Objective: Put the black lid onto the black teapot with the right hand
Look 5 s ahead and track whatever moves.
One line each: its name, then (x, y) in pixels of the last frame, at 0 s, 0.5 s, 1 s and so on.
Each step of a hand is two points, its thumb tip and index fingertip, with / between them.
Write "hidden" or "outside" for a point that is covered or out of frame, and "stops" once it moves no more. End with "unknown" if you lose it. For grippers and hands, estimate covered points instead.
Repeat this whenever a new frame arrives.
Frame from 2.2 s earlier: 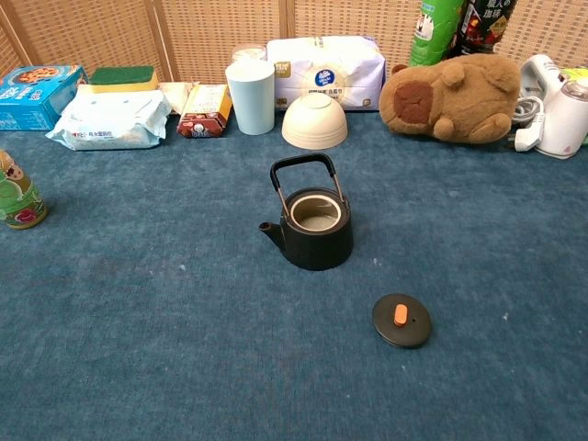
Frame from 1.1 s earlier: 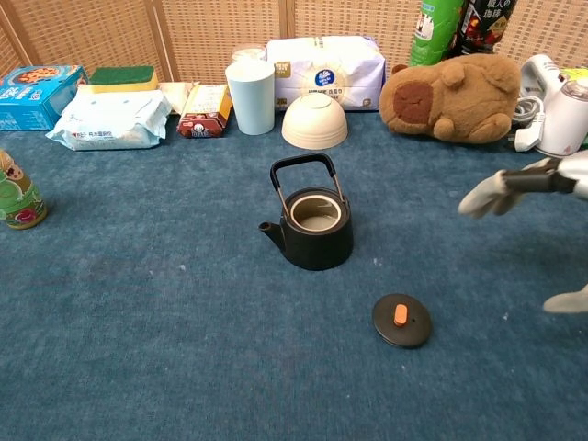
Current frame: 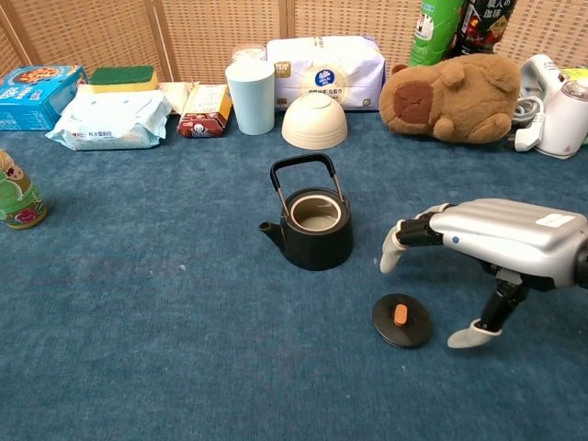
black lid with orange knob: (401, 321) (401, 321) (401, 321) (401, 321) (401, 321) (401, 321) (403, 322) (406, 326) (406, 324) (400, 275) (384, 221)
right robot hand: (451, 343)/(385, 269) (451, 351)/(387, 279) (445, 352)/(383, 283) (440, 349)/(382, 284) (435, 349)/(381, 285) (431, 352)/(381, 290) (427, 354)/(381, 295) (426, 356)/(383, 300) (426, 355)/(382, 298) (419, 306)/(377, 247) (401, 251)/(363, 194)

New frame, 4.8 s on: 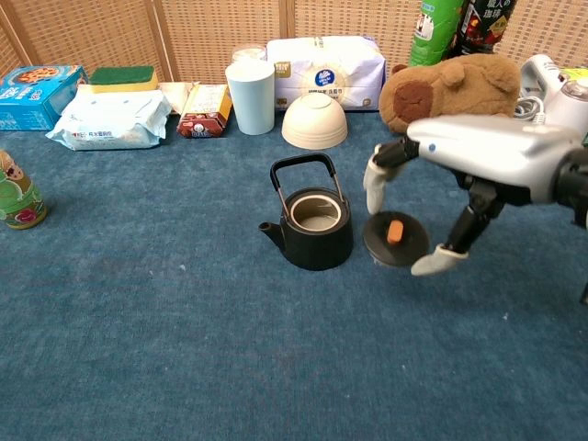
black lid with orange knob: (396, 238) (366, 195) (346, 197) (349, 198) (349, 200) (335, 201) (331, 198) (333, 198) (331, 200) (326, 205) (315, 211)
right robot hand: (414, 270)/(373, 210) (380, 223)/(347, 170) (356, 222)/(334, 174) (357, 222)/(338, 175) (356, 225)/(339, 178) (343, 228)/(327, 180) (338, 224)/(323, 177) (337, 223)/(326, 176) (334, 225)/(326, 178) (331, 229)/(322, 179) (327, 229)/(310, 164)

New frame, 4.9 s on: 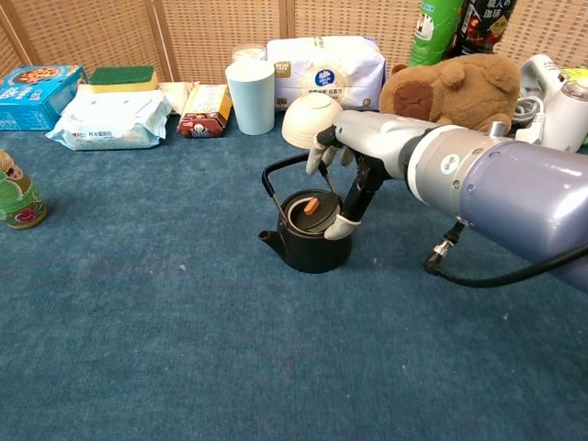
right robot hand: (327, 235)/(310, 171) (329, 206)/(310, 137) (328, 205)/(313, 134) (330, 208)/(318, 138) (335, 208)/(324, 139) (337, 204)/(327, 136) (329, 196)/(322, 128) (322, 199)/(316, 130) (333, 181)/(321, 105) (451, 159)/(421, 73) (586, 129)/(553, 51)

